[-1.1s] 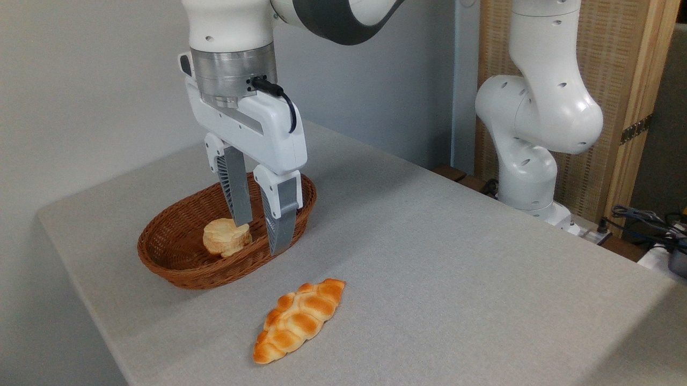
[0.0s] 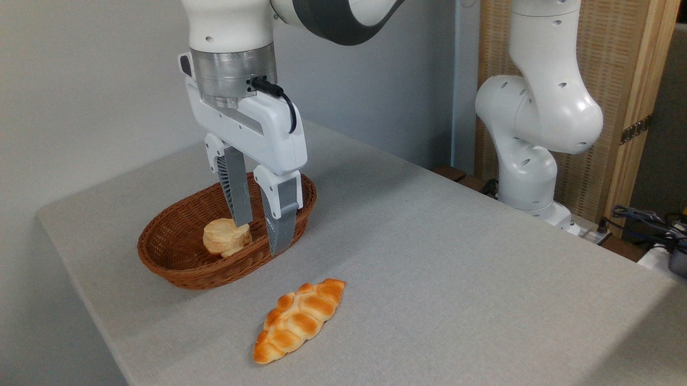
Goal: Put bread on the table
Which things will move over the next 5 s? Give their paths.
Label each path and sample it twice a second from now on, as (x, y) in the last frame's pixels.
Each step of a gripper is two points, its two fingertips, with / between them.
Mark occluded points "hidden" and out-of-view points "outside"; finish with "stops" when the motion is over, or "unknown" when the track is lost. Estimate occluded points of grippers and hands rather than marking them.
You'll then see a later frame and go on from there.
round bread roll: (228, 238) (228, 238) (228, 238) (228, 238) (227, 239) (225, 238) (222, 235) (227, 224) (277, 230) (321, 247) (342, 255)
robot gripper: (244, 223)/(279, 252) (238, 224)/(270, 253) (221, 214)/(251, 241) (209, 213)/(235, 240) (208, 225)/(231, 250) (209, 230)/(228, 252) (209, 229)/(223, 247) (215, 219)/(228, 233) (264, 226)/(281, 240) (309, 245)/(326, 260) (326, 254)/(347, 271)

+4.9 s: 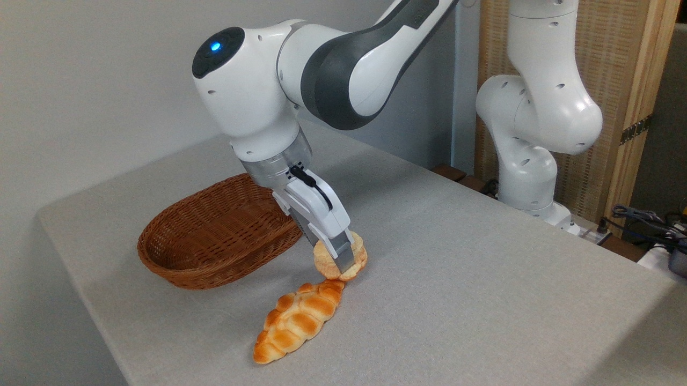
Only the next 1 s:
robot gripper: (328, 256)/(347, 271) (318, 247)/(348, 271) (280, 240)/(311, 268)

